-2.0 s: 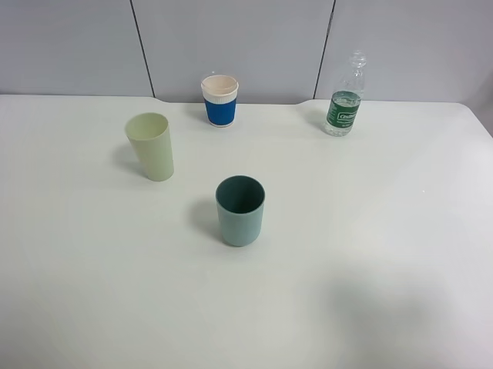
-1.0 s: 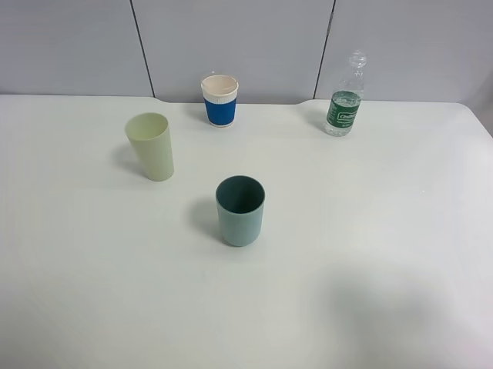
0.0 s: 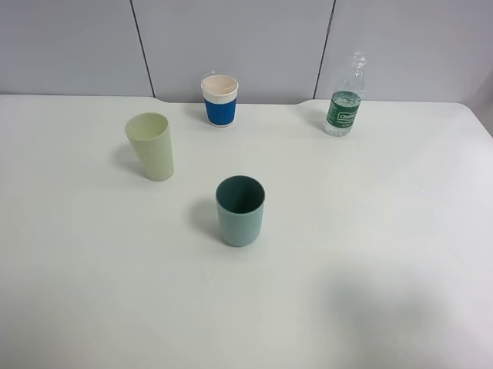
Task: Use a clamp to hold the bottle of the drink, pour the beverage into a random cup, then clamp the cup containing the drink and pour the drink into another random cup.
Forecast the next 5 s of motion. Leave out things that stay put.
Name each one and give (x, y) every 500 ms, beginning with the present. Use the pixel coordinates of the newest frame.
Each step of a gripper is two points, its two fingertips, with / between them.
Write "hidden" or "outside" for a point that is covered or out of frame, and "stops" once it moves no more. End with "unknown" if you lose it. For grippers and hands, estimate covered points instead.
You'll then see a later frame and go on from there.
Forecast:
black robot gripper: outside outside outside outside outside outside outside (446, 120)/(450, 112) (413, 123)/(417, 116) (387, 124)/(391, 117) (367, 128)/(374, 122)

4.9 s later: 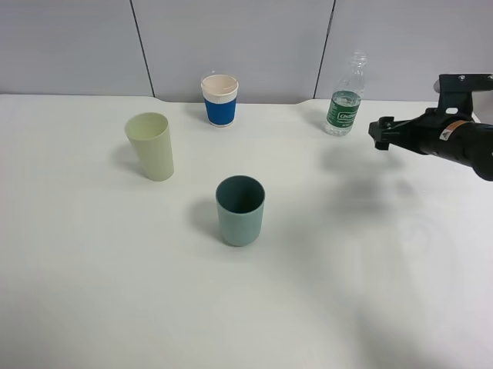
clear plastic bottle with green label: (345, 98) (345, 98) (345, 98) (345, 98) (344, 98) (340, 97) (332, 98) (305, 92) (266, 90) (237, 99) (225, 108)
black robot gripper: (370, 129)/(375, 123) (351, 124)/(370, 116) (337, 117)/(372, 103) (325, 112)/(367, 94) (310, 110)/(353, 92) (317, 109)/(348, 98) (310, 113)/(341, 101) (285, 112)/(315, 96) (253, 115)/(279, 91) (232, 125)/(249, 93) (221, 130)/(234, 95)

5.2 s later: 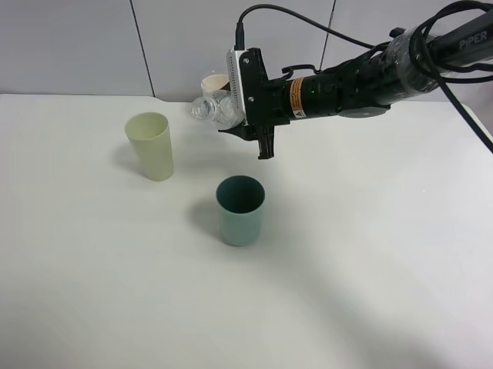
clear plastic bottle with green label: (224, 110) (232, 120) (244, 125) (240, 128) (235, 130) (232, 132) (230, 134) (229, 136) (228, 136) (225, 134) (222, 128)
black robot gripper: (219, 131)/(232, 95) (235, 138)/(212, 103) (253, 140)/(220, 108) (253, 136)/(217, 108) (249, 130)/(212, 110) (245, 125)/(208, 112) (242, 121)/(204, 114) (240, 121)/(201, 116) (239, 120)/(200, 115) (235, 116)/(196, 113) (231, 107)/(193, 104)

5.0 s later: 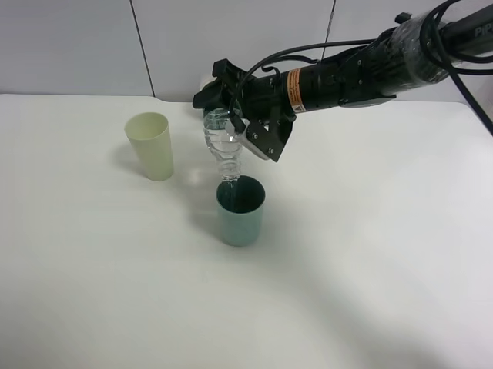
clear plastic bottle with green label: (222, 128) (219, 127) (217, 126) (215, 124) (213, 121) (207, 118) (211, 86) (234, 65) (278, 66) (310, 80) (311, 100)
black robot gripper: (231, 107)/(193, 104) (228, 103)/(189, 101) (224, 100)/(186, 103) (221, 97)/(183, 103) (219, 94)/(181, 99) (219, 103)/(183, 93) (200, 111)/(215, 68) (213, 92)/(245, 72) (251, 85)/(286, 74) (282, 98)/(319, 88) (284, 115)/(321, 106)

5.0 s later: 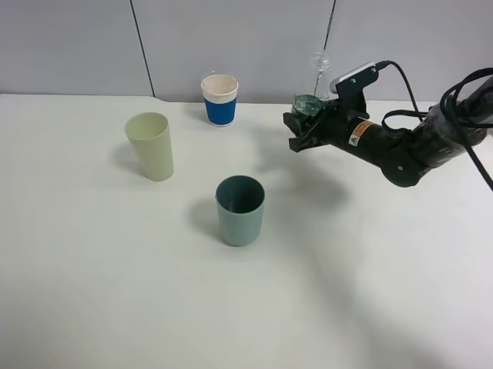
clear plastic bottle with green label: (310, 101) (308, 118) (309, 122) stops
black robot gripper: (283, 117)/(320, 108) (283, 132)/(319, 122) (284, 134)/(320, 125) (284, 133)/(321, 124) (283, 131)/(322, 122) (278, 128)/(323, 113) (280, 115)/(324, 101) (293, 74)/(326, 63) (350, 37)/(374, 30) (444, 2)/(459, 1) outside

